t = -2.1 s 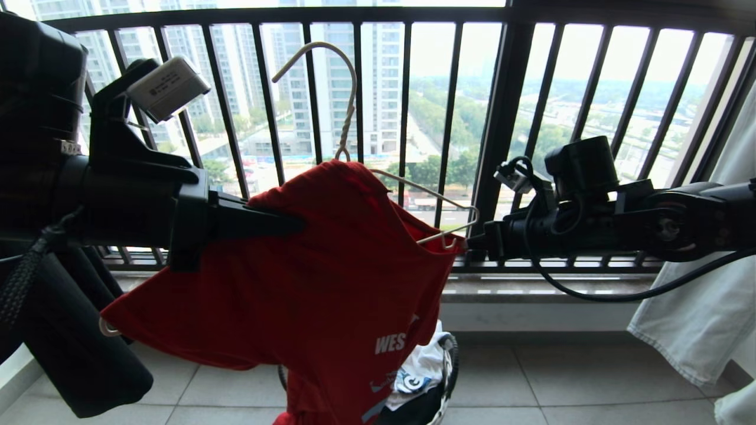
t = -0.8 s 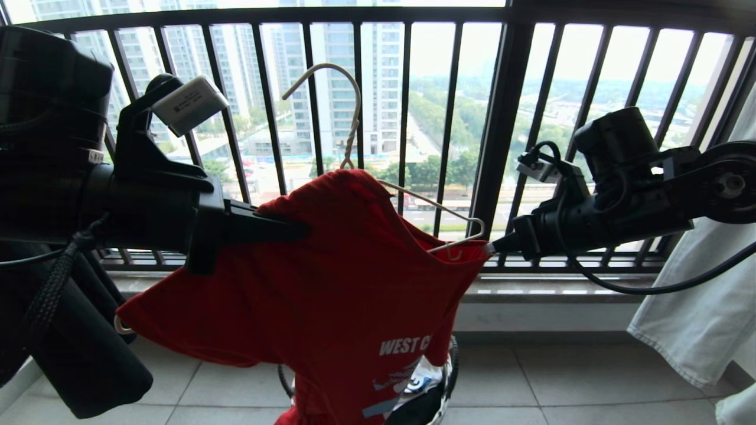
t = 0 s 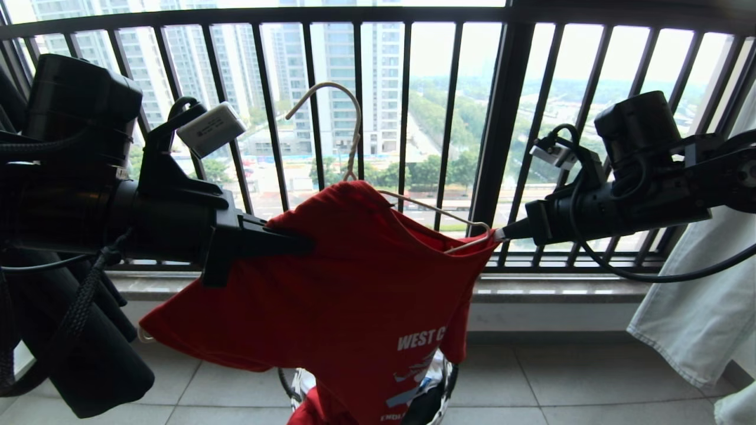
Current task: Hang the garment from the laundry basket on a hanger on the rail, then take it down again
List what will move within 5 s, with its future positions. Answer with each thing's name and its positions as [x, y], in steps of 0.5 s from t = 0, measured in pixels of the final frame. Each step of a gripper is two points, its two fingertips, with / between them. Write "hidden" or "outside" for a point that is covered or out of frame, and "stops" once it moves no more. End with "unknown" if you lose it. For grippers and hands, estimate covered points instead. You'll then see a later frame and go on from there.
red printed T-shirt: [338, 302] [342, 308] [352, 314] [368, 318] [376, 319] [384, 325] [379, 323] [371, 318] [369, 317] [377, 319] [386, 327]
white wire hanger: [333, 235] [337, 243] [345, 251] [356, 257] [360, 258] [374, 273] [372, 272] [362, 261] [358, 260] [369, 264] [382, 279]
robot's left gripper: [310, 238]/[312, 241] [311, 245]/[313, 248] [322, 249]/[324, 252] [336, 257]/[338, 260] [334, 253]/[336, 256] [349, 270]/[352, 274] [352, 269]/[354, 272] [338, 258]/[341, 261] [331, 253]/[334, 256] [343, 255]/[347, 259] [358, 273]/[361, 276]
robot's right gripper: [497, 238]/[497, 238] [498, 230]/[499, 230] [499, 222]/[500, 222] [497, 217]/[498, 217] [501, 207]/[502, 207] [490, 215]/[491, 216] [481, 218]/[482, 218] [497, 205]/[498, 205] [499, 205]/[500, 205] [489, 210]/[490, 211] [479, 216]/[480, 216]

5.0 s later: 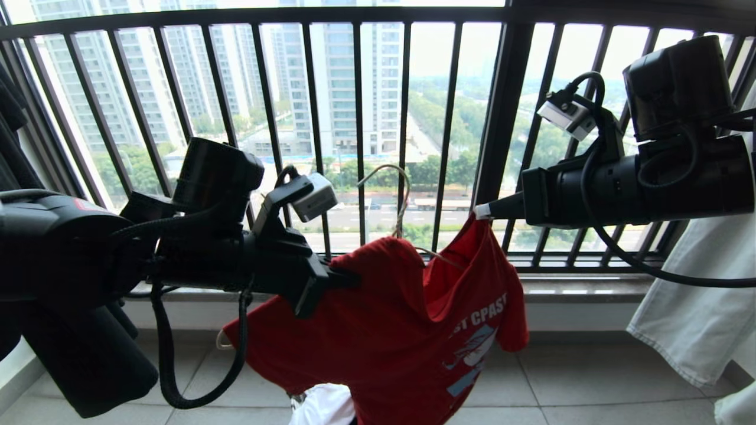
red printed T-shirt: [386, 327] [395, 321] [382, 313] [378, 311] [380, 314] [388, 321] [389, 324] [373, 314] [368, 312] stops
white wire hanger: [382, 279] [388, 272] [372, 257] [366, 255] [369, 259] [377, 269] [378, 272] [362, 255] [357, 253] stops
robot's left gripper: [358, 273]/[361, 276] [361, 265]/[364, 268] [346, 250]/[350, 253] [339, 242]/[342, 246] [340, 250]/[344, 254] [347, 258]/[350, 262] [354, 265]/[357, 268] [336, 244]/[339, 247] [326, 238]/[330, 242] [325, 242]/[328, 245] [321, 240]/[324, 244]
robot's right gripper: [479, 216]/[480, 216] [471, 218]/[472, 218] [487, 202]/[488, 202] [486, 208]/[487, 208] [482, 208]/[483, 208] [460, 221]/[461, 221] [459, 219]/[460, 219] [481, 211]/[482, 212] [485, 215]/[486, 215] stops

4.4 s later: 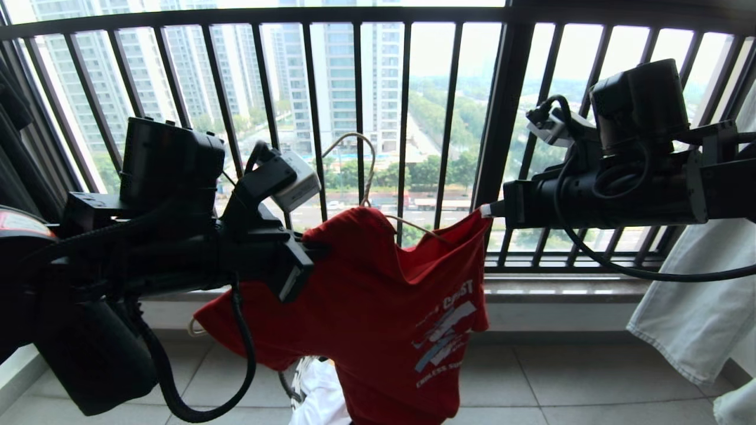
red printed T-shirt: [365, 312] [364, 313] [362, 315] [365, 316] [378, 317] [382, 321] [368, 313] [359, 308] [356, 310] [363, 313] [380, 310]
white wire hanger: [354, 253] [353, 253] [352, 255] [355, 258] [368, 262] [372, 265] [358, 252] [351, 246] [348, 248] [355, 253] [373, 250]
robot's left gripper: [325, 240]/[328, 244] [319, 239]/[323, 243] [325, 244]/[329, 248] [324, 248]/[328, 252] [338, 244]/[342, 248] [344, 253]/[348, 258] [330, 237]/[334, 242] [321, 231]/[325, 236] [316, 232]/[321, 237] [327, 243]/[331, 248] [339, 255]/[343, 260]
robot's right gripper: [486, 214]/[487, 214] [488, 216]/[490, 216] [489, 219]/[490, 219] [486, 222]/[487, 222] [464, 229]/[465, 229] [473, 214]/[474, 214] [488, 225]/[489, 225] [496, 237]/[497, 236] [503, 236]/[504, 236] [492, 239]/[492, 239] [472, 243]/[473, 243]

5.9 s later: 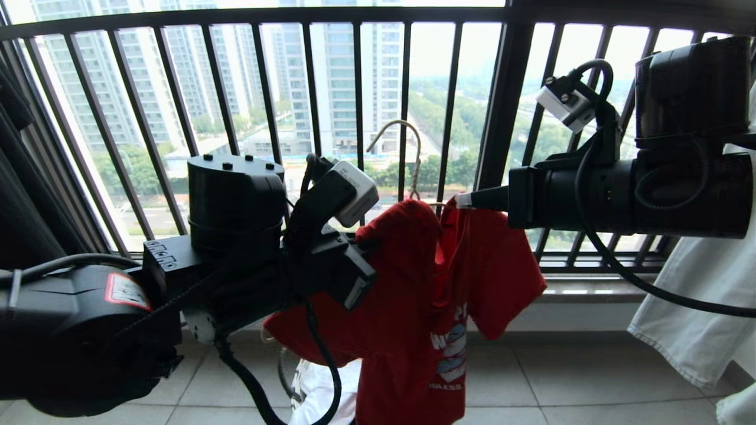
red printed T-shirt: [410, 305] [416, 291] [416, 280] [415, 271] [411, 268] [407, 260] [408, 267] [411, 292] [412, 305] [414, 316] [422, 329]
white wire hanger: [403, 244] [406, 228] [403, 214] [402, 203] [400, 199] [395, 189] [399, 201] [411, 233] [415, 250] [417, 257] [422, 262]
robot's left gripper: [377, 234]/[381, 238] [380, 209]/[385, 212] [380, 199]/[384, 202] [379, 190]/[384, 192] [379, 189]/[384, 191] [375, 177]/[380, 179] [383, 201]/[388, 203] [389, 230]/[393, 233] [388, 253]/[392, 257] [385, 266]/[388, 270] [379, 273]/[381, 279]
robot's right gripper: [461, 204]/[462, 204] [438, 185]/[439, 186] [421, 182]/[422, 182] [412, 187]/[413, 187] [406, 191]/[417, 190] [410, 202]/[447, 196] [482, 207]/[504, 204] [521, 224]/[522, 223] [514, 247]/[533, 218] [507, 264]/[523, 211] [510, 294]/[512, 226]

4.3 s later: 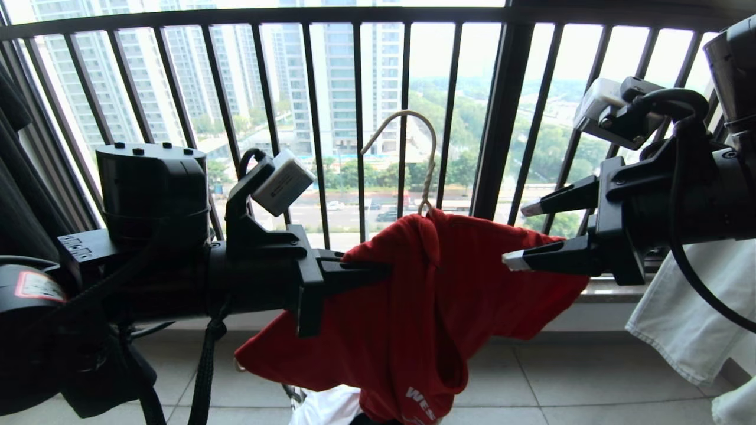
red printed T-shirt: [411, 312] [419, 326] [420, 333] [414, 336] [431, 345] [444, 345] [469, 347] [474, 347] [484, 342] [463, 322] [463, 300]
white wire hanger: [415, 255] [421, 262] [422, 261] [419, 260] [431, 279] [439, 281] [451, 284] [456, 280] [463, 272] [458, 235] [471, 190]
robot's left gripper: [386, 262]/[390, 266] [382, 273]/[385, 278] [373, 273]/[375, 279] [370, 276]/[372, 283] [368, 267]/[370, 274] [369, 265]/[372, 275] [354, 245]/[372, 309] [302, 189]/[325, 255] [296, 181]/[322, 248] [293, 170]/[313, 207] [266, 118]/[268, 119]
robot's right gripper: [509, 261]/[526, 213] [509, 284]/[517, 221] [500, 303]/[496, 227] [480, 308]/[475, 247] [471, 295]/[470, 280] [474, 294]/[473, 279] [480, 288]/[479, 274] [491, 282]/[491, 277] [496, 279]/[495, 274] [475, 248]/[475, 244] [482, 200]/[484, 198]

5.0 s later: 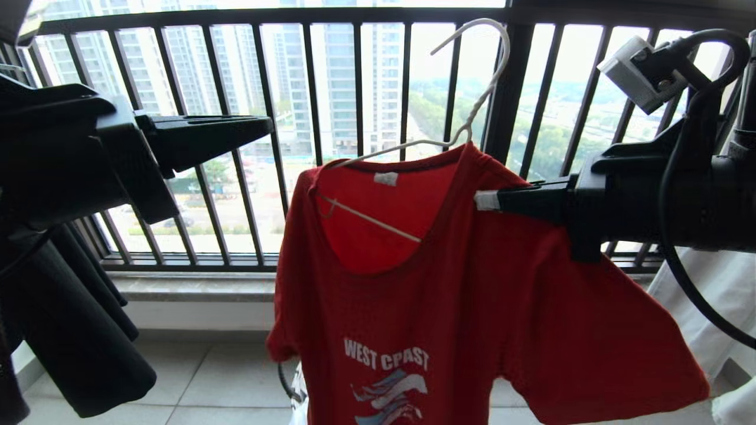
red printed T-shirt: [463, 300] [506, 301] [514, 308] [541, 299] [555, 290] [555, 284] [557, 281] [559, 282] [558, 284] [546, 285] [511, 282]
white wire hanger: [471, 190] [515, 192] [520, 206] [543, 191] [563, 176] [588, 168] [606, 164] [613, 168] [615, 173] [598, 174] [551, 171]
robot's left gripper: [266, 118]/[268, 119] [228, 123]/[230, 123] [245, 110]/[247, 110] [234, 99]/[236, 99] [223, 93]/[225, 93] [205, 85]/[207, 86] [168, 73]/[171, 73] [154, 64]/[157, 65] [148, 59]/[150, 60] [141, 54]/[144, 55] [132, 50]/[135, 51]
robot's right gripper: [482, 200]/[484, 198] [530, 198]/[533, 197] [533, 209]/[536, 208] [549, 196]/[552, 195] [569, 186]/[572, 185] [596, 185]/[599, 184] [618, 183]/[622, 181] [626, 190]/[629, 187] [628, 194]/[631, 191] [625, 199]/[628, 196] [573, 190]/[575, 187]

